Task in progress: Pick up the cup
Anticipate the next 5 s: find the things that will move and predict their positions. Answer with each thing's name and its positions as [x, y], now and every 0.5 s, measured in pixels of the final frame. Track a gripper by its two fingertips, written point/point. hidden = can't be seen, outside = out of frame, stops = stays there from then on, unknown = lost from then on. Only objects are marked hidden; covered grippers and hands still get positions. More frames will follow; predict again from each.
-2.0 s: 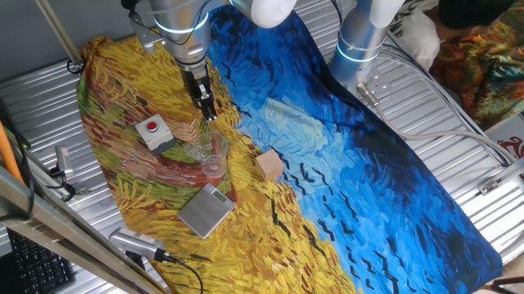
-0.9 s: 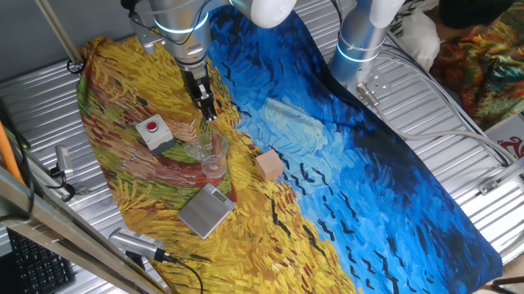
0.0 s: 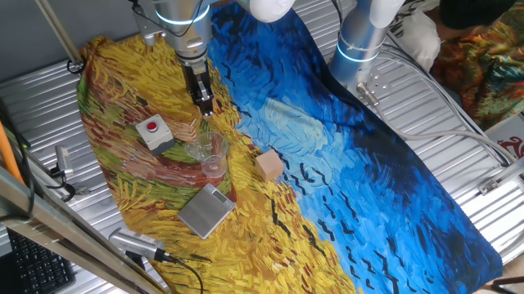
gripper: [206, 117]/[198, 100] [203, 111]/[202, 108] [202, 109]/[202, 109] [203, 108]/[203, 108] [203, 108]/[203, 108] [203, 110]/[203, 110] [203, 110]/[203, 110] [203, 110]/[203, 110] [204, 110]/[204, 110] [206, 117]/[206, 117] [204, 125]/[204, 125]

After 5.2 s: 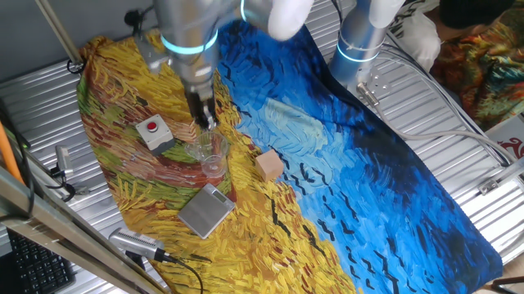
gripper: [205, 134]/[205, 134] [208, 145]/[208, 145] [208, 145]/[208, 145] [209, 145]/[208, 144] [212, 147]/[207, 140] [217, 152]/[204, 133] [222, 153]/[202, 126] [221, 153]/[202, 126] [222, 153]/[203, 127] stops

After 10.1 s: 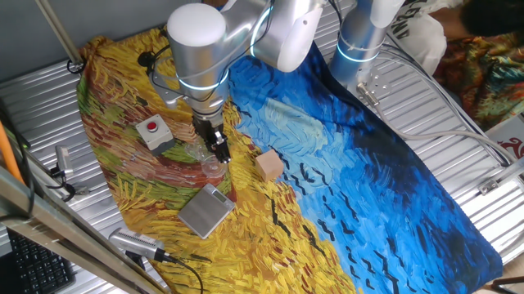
clear plastic measuring cup: [210, 154] [210, 154] [211, 154] [211, 154] [211, 154] [211, 152] [211, 149] [212, 145] [213, 141] stops
gripper: [222, 162]/[203, 137] [221, 162]/[203, 137] [221, 162]/[204, 138] [221, 162]/[204, 138] [220, 162]/[204, 137] [221, 160]/[204, 136] [221, 157]/[204, 133] [222, 156]/[205, 131] [222, 149]/[205, 125] [223, 146]/[206, 122] [225, 145]/[207, 120]

